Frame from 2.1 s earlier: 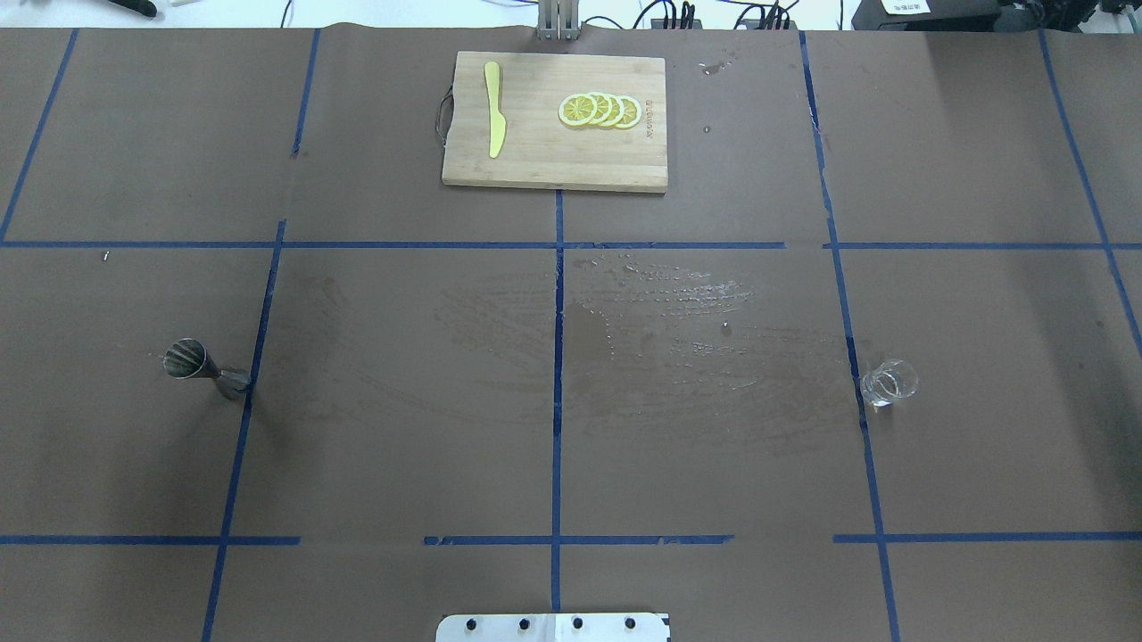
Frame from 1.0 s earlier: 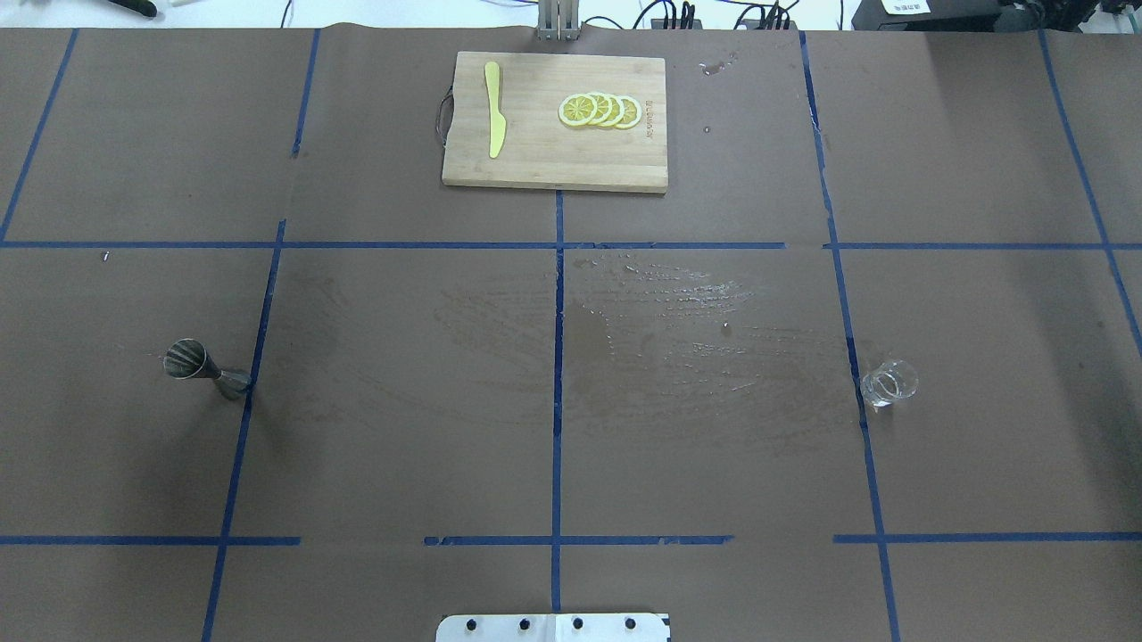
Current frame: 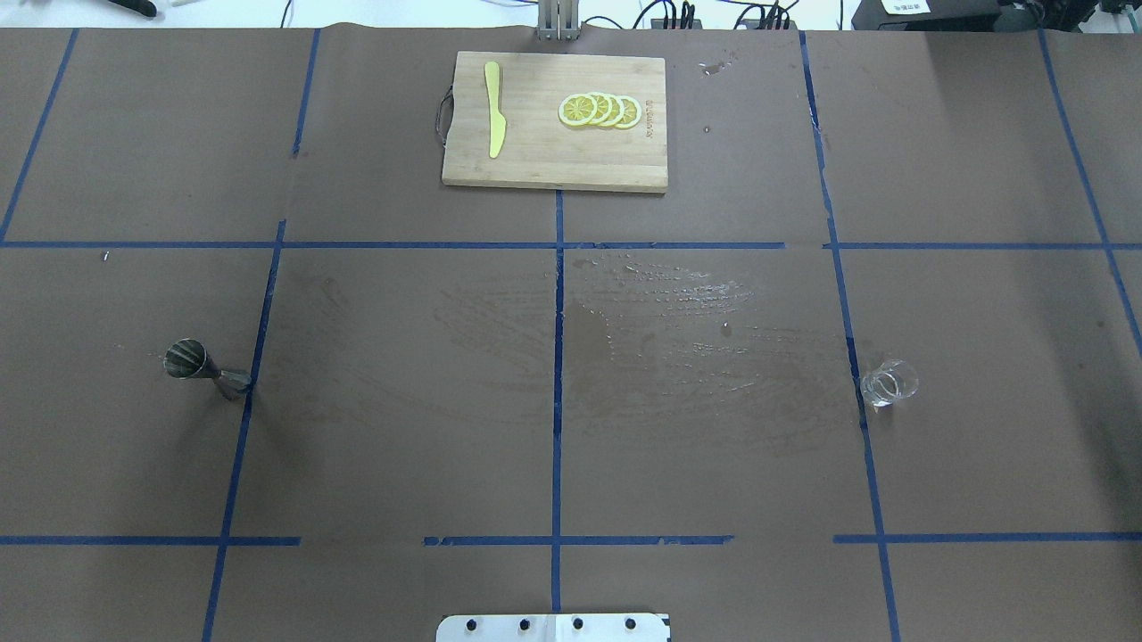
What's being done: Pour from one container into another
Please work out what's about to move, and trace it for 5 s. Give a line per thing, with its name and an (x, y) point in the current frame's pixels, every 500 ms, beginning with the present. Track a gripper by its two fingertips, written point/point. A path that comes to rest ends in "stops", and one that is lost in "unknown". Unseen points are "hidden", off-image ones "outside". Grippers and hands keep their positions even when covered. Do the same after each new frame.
robot's left gripper: (2, 208)/(52, 234) (64, 238)/(119, 266) (102, 280)/(165, 305) (122, 327)/(189, 344) (132, 356)/(201, 370) (145, 353)/(215, 363) (170, 353)/(238, 361) (173, 358)/(235, 363) (191, 362)/(233, 365) (199, 362)/(233, 365) (202, 363)/(231, 365)

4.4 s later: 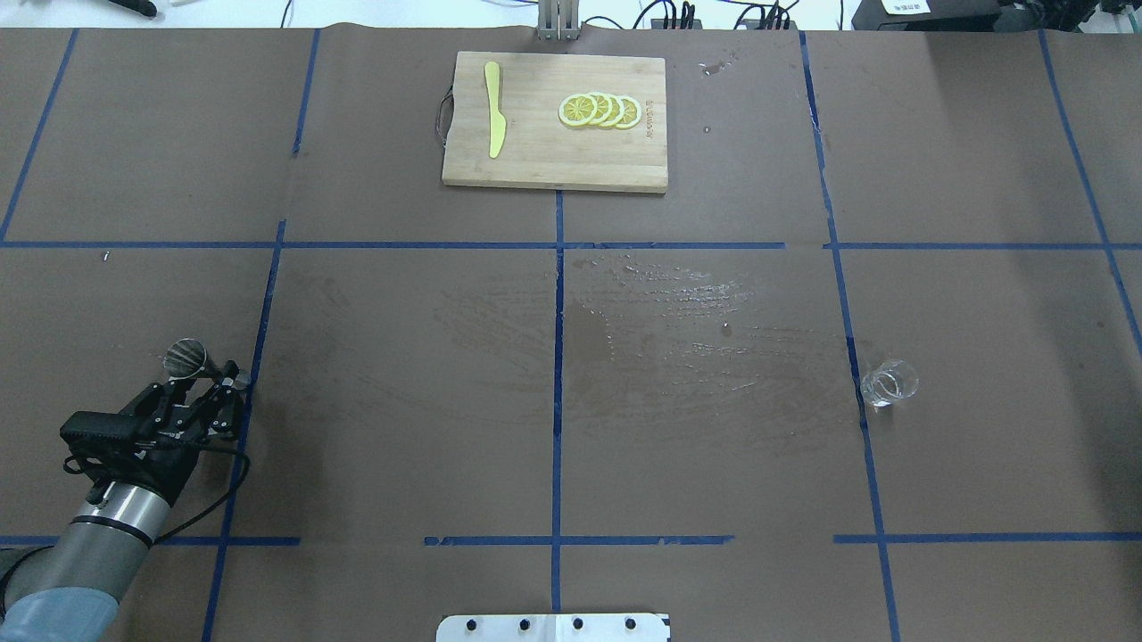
steel jigger: (207, 369) (207, 369) (207, 369) (207, 369) (216, 365) (244, 361) (274, 357) (307, 354) (322, 352) stops
robot's left gripper: (199, 362)/(233, 364) (202, 362)/(231, 365) (205, 362)/(231, 364) (208, 363)/(231, 365) (218, 361)/(234, 362) (258, 356)/(273, 358) (296, 352)/(312, 355) (324, 349)/(340, 352) stops
robot's right gripper: outside outside outside outside outside outside (1053, 246)/(1093, 224) (956, 297)/(1007, 273) (873, 358)/(936, 332) (862, 414)/(933, 395) (878, 427)/(944, 416)

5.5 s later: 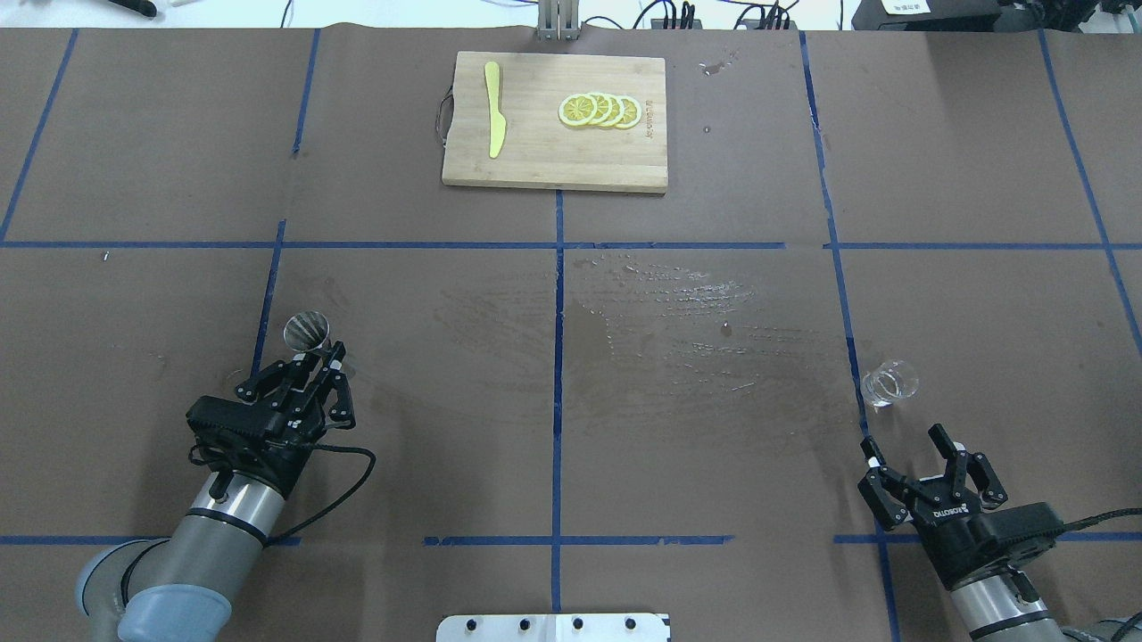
steel jigger: (318, 348) (318, 348) (318, 348) (318, 348) (318, 348) (321, 348) (326, 349) (348, 342) (402, 320) (457, 299) (496, 292)
small clear glass cup: (889, 383) (889, 383) (889, 383) (889, 383) (887, 383) (854, 362) (815, 337) (767, 309) (702, 276) (636, 243) (619, 222)
robot's left gripper: (324, 341)/(339, 344) (324, 341)/(339, 344) (324, 342)/(340, 345) (323, 341)/(339, 345) (322, 341)/(338, 344) (321, 341)/(337, 344) (322, 341)/(338, 344) (349, 342)/(365, 346) (407, 320)/(423, 326) (471, 288)/(486, 295) (531, 288)/(546, 295)
robot's right gripper: (868, 436)/(932, 426) (869, 425)/(933, 416) (849, 402)/(912, 395) (851, 389)/(912, 383) (852, 384)/(905, 379) (856, 369)/(892, 365) (822, 338)/(861, 332) (734, 305)/(774, 297) (640, 270)/(681, 259) (604, 237)/(646, 222) (599, 202)/(645, 184)

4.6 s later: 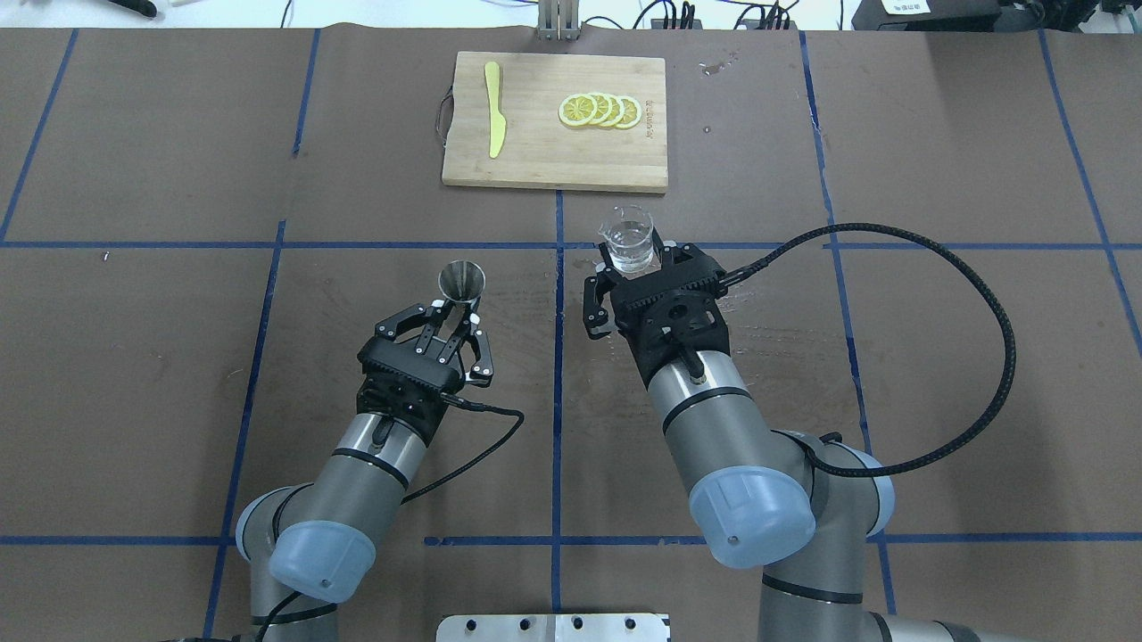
steel jigger: (464, 296) (501, 292) (539, 287) (563, 285) (571, 284) hidden hidden hidden (576, 280) stops
small clear glass cup: (628, 239) (618, 220) (608, 200) (601, 192) (601, 197) (599, 211) (597, 216) (596, 217) (599, 218) stops
robot's left gripper: (480, 286)/(495, 293) (536, 289)/(551, 296) (551, 289)/(565, 295) (563, 285)/(578, 291) (574, 281)/(589, 287) stops
robot's right gripper: (604, 232)/(647, 217) (596, 200)/(643, 181) (598, 205)/(640, 180) (599, 210)/(638, 181) (602, 223)/(637, 192) (599, 229)/(631, 195) (598, 229)/(626, 192) (604, 230)/(627, 191) (614, 230)/(632, 189) stops

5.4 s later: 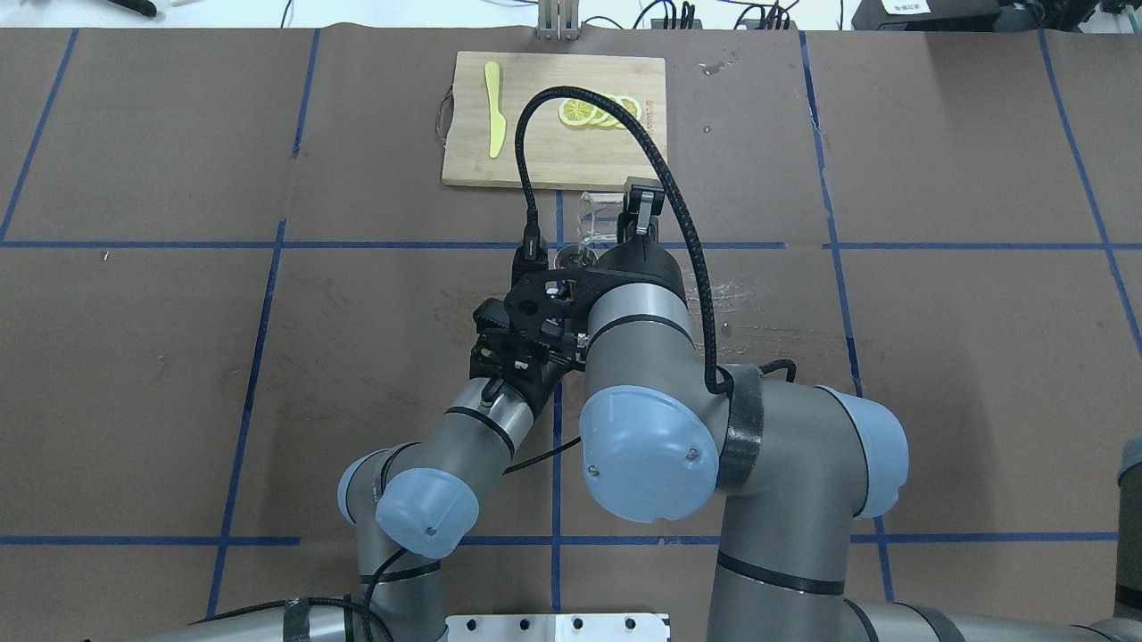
steel jigger: (576, 280) (576, 280) (564, 279) (532, 278) (442, 275) (306, 288) (165, 303) (106, 313) (108, 340) (112, 353) (117, 361)
small clear glass cup: (610, 218) (612, 218) (607, 211) (620, 209) (692, 224) (715, 232) stops
robot's left gripper: (572, 282)/(588, 289) (573, 282)/(588, 288) (572, 278)/(587, 285) (538, 270)/(552, 277) (452, 273)/(466, 280) (321, 285)/(335, 292) (166, 303)/(181, 309) (100, 318)/(116, 322) (113, 342)/(128, 346) (120, 351)/(134, 355) (126, 362)/(140, 365)
robot's right gripper: (626, 227)/(633, 184) (627, 226)/(633, 182) (610, 233)/(633, 196) (610, 225)/(653, 204) (677, 239)/(721, 224) (694, 245)/(737, 231) stops

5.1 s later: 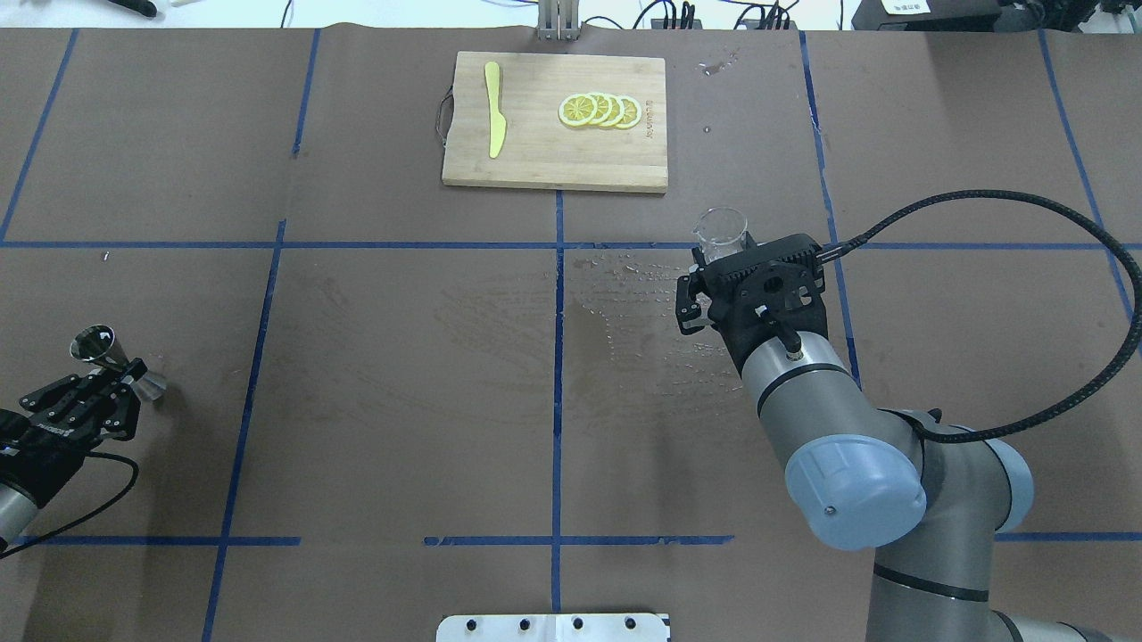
steel jigger: (118, 362) (125, 377) (126, 384) (125, 397) stops
small clear glass cup: (721, 237) (719, 237) (719, 237) (717, 237) (717, 237) (717, 235) (717, 234) (718, 234) (719, 234) (794, 254) (919, 291)
robot's left gripper: (127, 365)/(142, 368) (132, 372)/(146, 376) (134, 376)/(148, 379) (119, 376)/(160, 386) (117, 376)/(163, 388) (127, 387)/(185, 404) (102, 407)/(158, 429) (73, 424)/(129, 450) outside/(29, 477) outside outside
robot's right gripper: (698, 250)/(741, 236) (697, 250)/(740, 236) (696, 250)/(739, 236) (695, 249)/(738, 235) (695, 250)/(738, 236) (694, 248)/(737, 235) (694, 246)/(737, 232) (693, 244)/(736, 231) (707, 249)/(750, 236) (794, 270)/(836, 259) (887, 294)/(926, 286)

